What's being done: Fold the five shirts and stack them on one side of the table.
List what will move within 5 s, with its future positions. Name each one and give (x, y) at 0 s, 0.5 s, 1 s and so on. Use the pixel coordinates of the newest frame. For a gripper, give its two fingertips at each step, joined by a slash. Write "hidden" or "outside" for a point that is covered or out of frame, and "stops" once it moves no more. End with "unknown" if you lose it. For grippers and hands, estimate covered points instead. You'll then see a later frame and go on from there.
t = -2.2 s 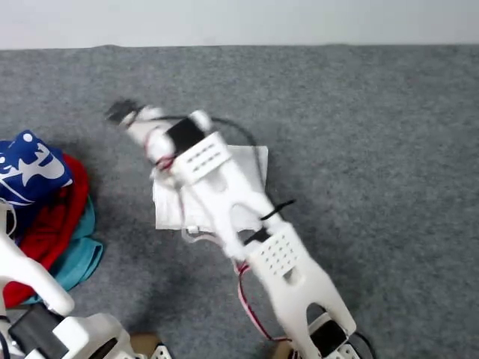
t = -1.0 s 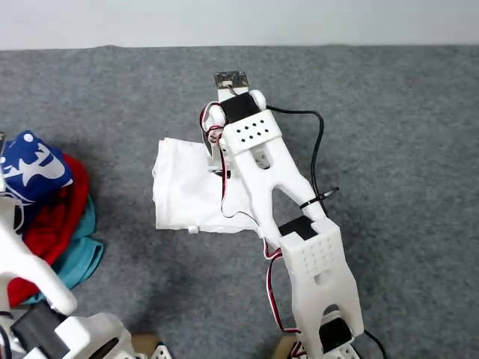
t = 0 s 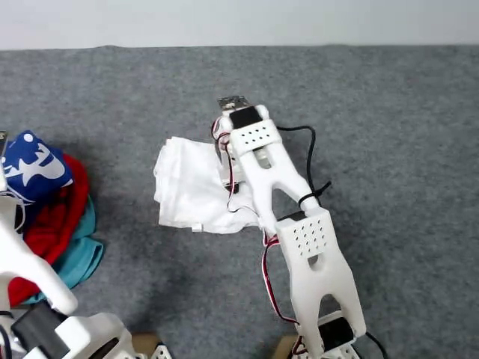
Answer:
white folded shirt: (214, 187) (260, 192) (307, 198) (312, 174) (309, 162) (310, 165) (310, 165) (310, 164) (318, 168) (356, 183) (421, 205)
left gripper: (19, 218)/(4, 221) (33, 210)/(19, 211) (47, 202)/(34, 201) (62, 198)/(49, 197) (64, 197)/(51, 196) (64, 197)/(51, 196) (64, 197)/(51, 196) (66, 200)/(52, 198) (67, 203)/(55, 200) stops
right gripper: (234, 191)/(243, 188) (282, 186)/(291, 181) (331, 181)/(338, 175) (335, 153)/(342, 147) (329, 130)/(344, 127) (327, 137)/(353, 137) (320, 156)/(350, 158) (313, 165)/(338, 168) (323, 167)/(337, 169) (365, 177)/(376, 180) (436, 197)/(446, 201)

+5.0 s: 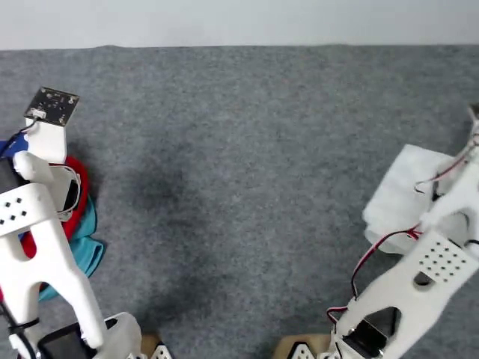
white folded shirt: (421, 205) (441, 205) (446, 206) (447, 206) (441, 208) (433, 212) (428, 214) (430, 213) stops
left gripper: (67, 203)/(55, 200) (67, 203)/(55, 200) (69, 208)/(56, 205) (70, 209)/(57, 206) (70, 209)/(57, 206) (70, 209)/(57, 206) (70, 209)/(57, 206) (71, 210)/(58, 207) (74, 211)/(61, 208) (82, 213)/(69, 209) (89, 218)/(76, 215)
right gripper: (436, 197)/(446, 201) (453, 199)/(464, 204) (463, 194)/(475, 204) (443, 201)/(458, 209) (421, 207)/(437, 213) (401, 211)/(416, 217) (390, 212)/(404, 217) (420, 205)/(432, 211) (451, 205)/(463, 212) (416, 191)/(431, 196) (383, 183)/(399, 186)

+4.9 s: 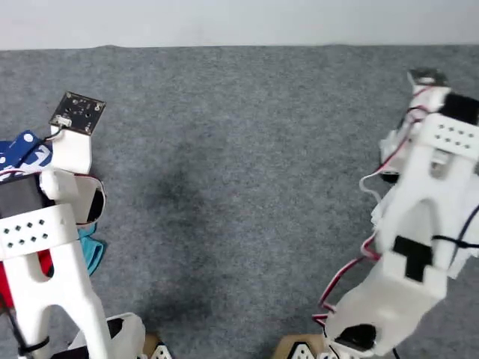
blue shirt with white print: (25, 184) (25, 184) (25, 184) (25, 184) (25, 184) (25, 184) (24, 184) (23, 170) (64, 120) (176, 150) (180, 187)
left gripper: (89, 215)/(76, 211) (89, 234)/(76, 230) (89, 253)/(76, 250) (91, 257)/(75, 255) (68, 218)/(45, 217) (57, 188)/(20, 183) (37, 177)/(7, 173) (24, 159)/(15, 157) (62, 111)/(52, 109) (171, 126)/(161, 124) (180, 145)/(169, 141)
right gripper: (388, 179)/(404, 183) (362, 196)/(377, 196) (336, 213)/(350, 209) (336, 246)/(349, 240) (335, 251)/(348, 245) (334, 258)/(347, 251) (334, 258)/(347, 251) (334, 258)/(347, 251) (334, 258)/(347, 251) (334, 258)/(347, 251) (335, 254)/(348, 248)

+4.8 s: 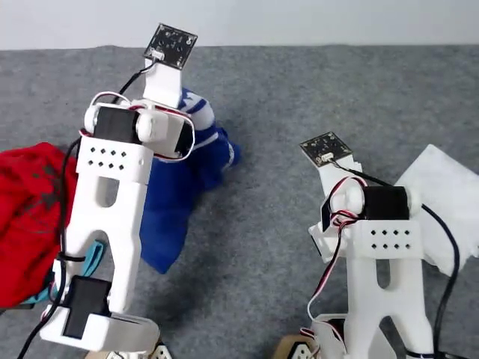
blue shirt with white print: (175, 179) (187, 200) (187, 200) (187, 200) (187, 200) (187, 200) (187, 200) (186, 200) (211, 175) (230, 156) (238, 170)
left gripper: (181, 145)/(172, 142) (178, 144)/(164, 140) (176, 132)/(152, 132) (159, 130)/(130, 134) (125, 161)/(93, 165) (116, 194)/(81, 195) (96, 198)/(65, 201) (90, 196)/(61, 200) (90, 196)/(61, 200) (90, 196)/(61, 200) (98, 194)/(66, 196)
right gripper: (334, 258)/(347, 251) (336, 248)/(350, 242) (336, 248)/(350, 242) (336, 248)/(350, 242) (333, 246)/(347, 240) (285, 221)/(302, 211) (243, 204)/(261, 190) (233, 198)/(243, 190) (259, 153)/(267, 148) (253, 137)/(262, 130) (268, 172)/(277, 164)

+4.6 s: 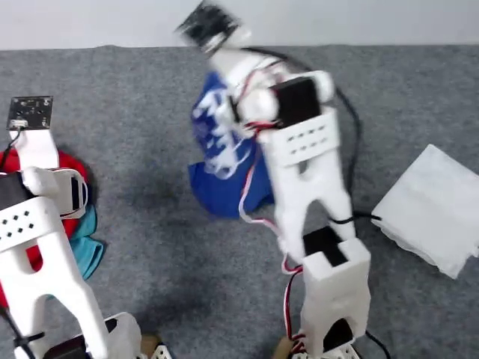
blue shirt with white print: (234, 153) (239, 175) (245, 196) (249, 204) (251, 209) (253, 213) (248, 213) (235, 218) (216, 227) stops
left gripper: (90, 196)/(61, 200) (100, 194)/(68, 195) (110, 192)/(75, 191) (112, 191)/(77, 190) (113, 190)/(77, 189) (101, 190)/(67, 190) (39, 193)/(19, 198) (13, 196)/(0, 202) (9, 198)/(0, 203) (28, 191)/(7, 200) (34, 188)/(11, 198)
right gripper: (250, 135)/(259, 128) (272, 181)/(281, 173) (294, 226)/(303, 218) (285, 220)/(295, 212) (269, 201)/(279, 194) (243, 189)/(252, 181) (176, 200)/(184, 191) (173, 194)/(184, 183) (211, 176)/(228, 162) (229, 188)/(246, 174) (224, 187)/(239, 174)

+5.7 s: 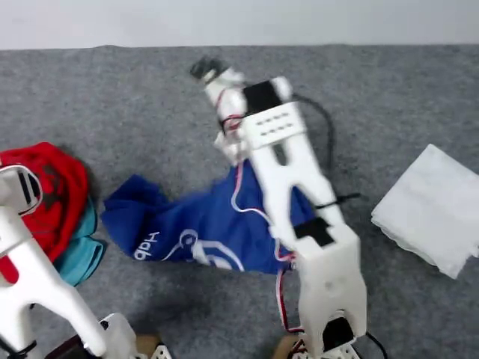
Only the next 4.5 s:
blue shirt with white print: (219, 218) (226, 203) (223, 222) (223, 222) (223, 222) (223, 222) (222, 216) (219, 210) (220, 217) (215, 223)
left gripper: (37, 191)/(14, 200) (82, 185)/(55, 188) (134, 188)/(104, 183) (184, 181)/(156, 169) (210, 177)/(186, 165) (218, 176)/(199, 167) (203, 159)/(197, 156) (181, 149)/(174, 145) (141, 197)/(134, 193) (101, 254)/(94, 248)
right gripper: (239, 164)/(247, 158) (287, 163)/(301, 154) (306, 232)/(321, 221) (317, 245)/(331, 235) (321, 250)/(335, 241) (321, 250)/(335, 241) (321, 250)/(335, 241) (317, 238)/(333, 230) (303, 201)/(323, 194) (276, 172)/(298, 165)

